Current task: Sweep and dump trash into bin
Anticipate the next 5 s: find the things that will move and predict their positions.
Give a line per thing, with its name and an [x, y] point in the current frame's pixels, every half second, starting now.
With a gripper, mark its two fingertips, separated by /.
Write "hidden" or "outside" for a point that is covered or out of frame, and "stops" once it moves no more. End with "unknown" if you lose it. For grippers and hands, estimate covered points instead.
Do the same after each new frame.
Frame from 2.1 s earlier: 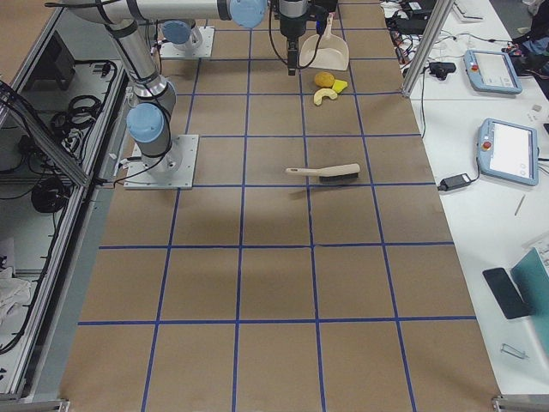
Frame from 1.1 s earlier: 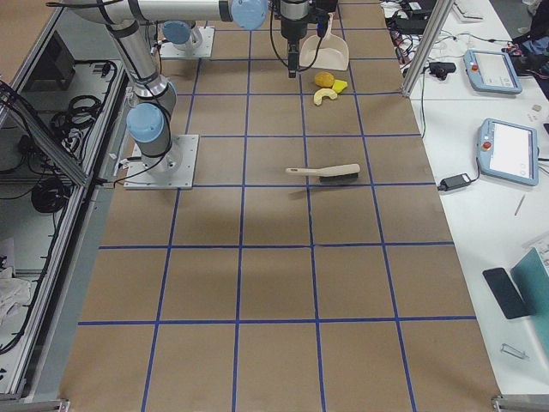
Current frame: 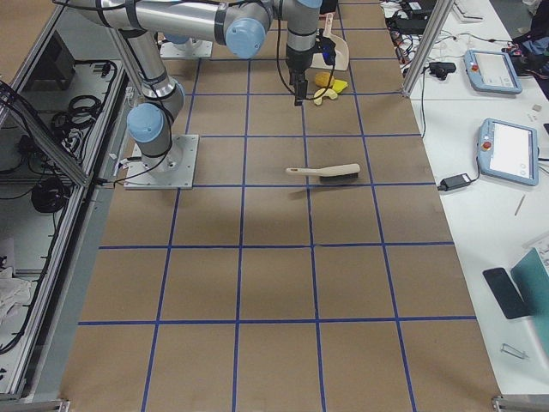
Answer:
robot's left gripper: outside outside outside/[303, 0] [330, 9]/[312, 11] [333, 19]/[316, 19] [335, 22]/[319, 23] [334, 24]/[321, 24] stops
robot's right gripper: [293, 86]/[298, 105] [292, 116]/[298, 137] [293, 141]/[301, 161] [295, 153]/[303, 173] [295, 162]/[300, 181] [293, 165]/[298, 182] [295, 166]/[299, 181] [296, 167]/[299, 180] [296, 169]/[299, 179] stops

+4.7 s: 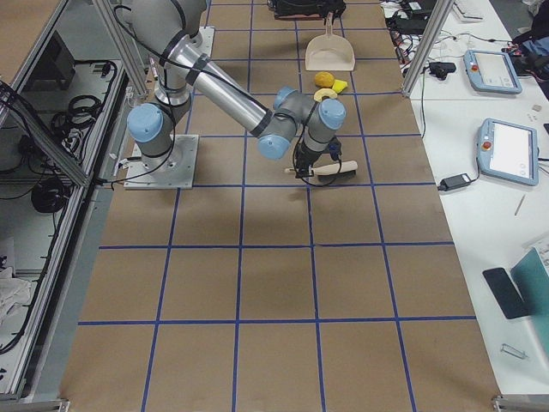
beige hand brush: [327, 170] [328, 162] [328, 149] [323, 128] [319, 107] [314, 100] [311, 96] [316, 91] [320, 86] [323, 81] [325, 75]
orange-brown toy potato: [324, 80] [324, 80] [324, 80] [324, 80] [324, 80] [324, 80] [324, 79] [325, 77] [325, 75] [325, 71] [325, 65]
yellow sponge piece: [340, 86] [340, 86] [340, 86] [340, 86] [340, 86] [340, 86] [340, 85] [344, 83] [348, 81] [350, 79] [352, 76]
robot's right gripper: [296, 171]/[297, 177] [297, 166]/[298, 172] [300, 143]/[300, 149] [298, 112]/[297, 117] [290, 92]/[289, 97] [285, 85]/[283, 90] [283, 87]/[282, 91] [286, 87]/[285, 92] [293, 80]/[292, 85] [294, 75]/[293, 79] [295, 70]/[294, 74]

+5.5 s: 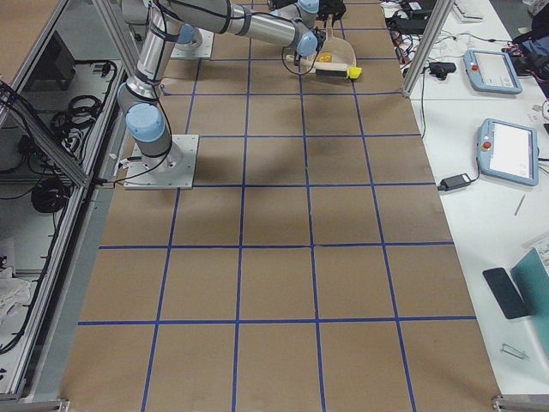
beige hand brush: [327, 68] [324, 61] [322, 53] [323, 44] [329, 45] [335, 56] [341, 68] [347, 74] [353, 75] [357, 76] [351, 73]
robot's right gripper: [297, 59]/[296, 63] [295, 49]/[294, 53] [293, 37]/[291, 41] [297, 32]/[295, 37] [302, 36]/[301, 40] [309, 52]/[309, 57] [314, 70]/[314, 75] [321, 76]/[322, 80] [327, 76]/[327, 80] [329, 77]/[330, 81] [326, 75]/[326, 79]

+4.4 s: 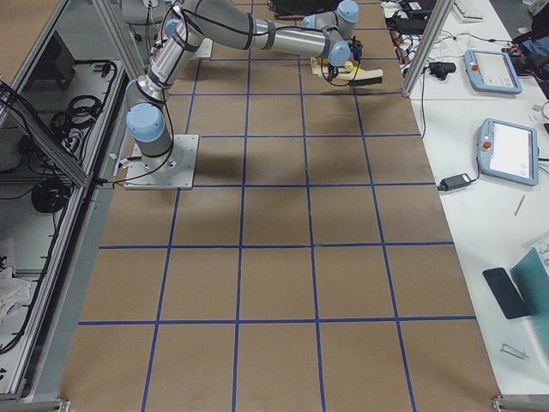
beige hand brush: [358, 76] [352, 73] [346, 70] [341, 67] [339, 66] [339, 70] [344, 86] [348, 103] [350, 121] [343, 145] [340, 158]
beige dustpan: [335, 52] [335, 52] [335, 52] [335, 52] [335, 52] [335, 51] [335, 45] [335, 39] [336, 30] [337, 12] hidden
orange-brown toy potato: hidden hidden hidden [326, 56] [327, 54] [327, 53] hidden hidden hidden [323, 4] hidden
yellow sponge piece: [358, 72] [355, 68] [352, 63] [348, 60] [345, 58] [342, 57] hidden hidden hidden [346, 3] hidden
pale curved bread piece: [342, 65] [341, 62] [340, 59] [340, 56] [339, 54] [339, 53] hidden hidden hidden [334, 2] hidden
robot's left gripper: [331, 28]/[325, 28] [331, 28]/[325, 29] [331, 29]/[325, 29] [331, 29]/[325, 29] [331, 28]/[325, 29] [331, 28]/[325, 29] [332, 27]/[326, 27] [331, 23]/[325, 24] [329, 11]/[323, 12] outside outside
robot's right gripper: [329, 77]/[330, 81] [327, 75]/[327, 79] [319, 71]/[319, 75] [308, 64]/[308, 68] [303, 58]/[303, 62] [311, 61]/[311, 65] [317, 67]/[317, 71] [321, 88]/[320, 92] [317, 118]/[317, 123] [310, 142]/[310, 148] [309, 154]/[309, 160]

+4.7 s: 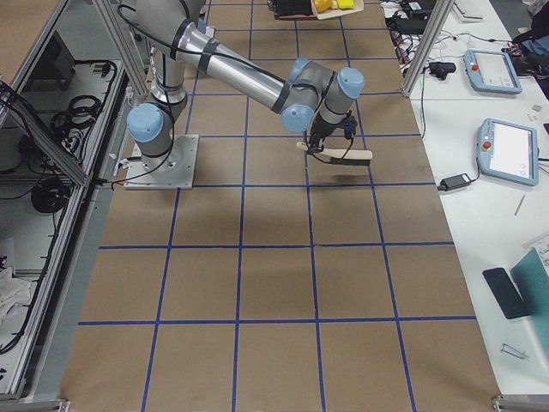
beige hand brush: [341, 155] [339, 160] [338, 166] [336, 171] stops
robot's right gripper: [309, 147]/[309, 153] [309, 158]/[309, 164] [306, 163]/[306, 168] [305, 165]/[305, 171] [304, 166]/[305, 171] [304, 166]/[305, 172] [304, 165]/[304, 173] [310, 160]/[310, 172] [318, 139]/[318, 158] [307, 94]/[309, 113] [295, 71]/[299, 88]

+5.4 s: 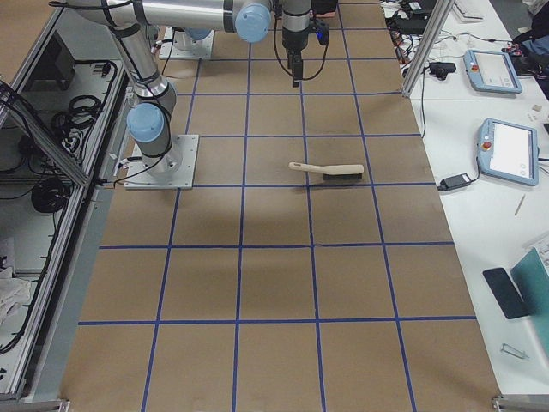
beige dustpan: hidden hidden [330, 19] [330, 39] [329, 48] stops
robot's left gripper: outside outside outside [334, 20]/[328, 19] [332, 26]/[326, 25] [334, 24]/[324, 24] [340, 6]/[322, 7] outside outside outside outside

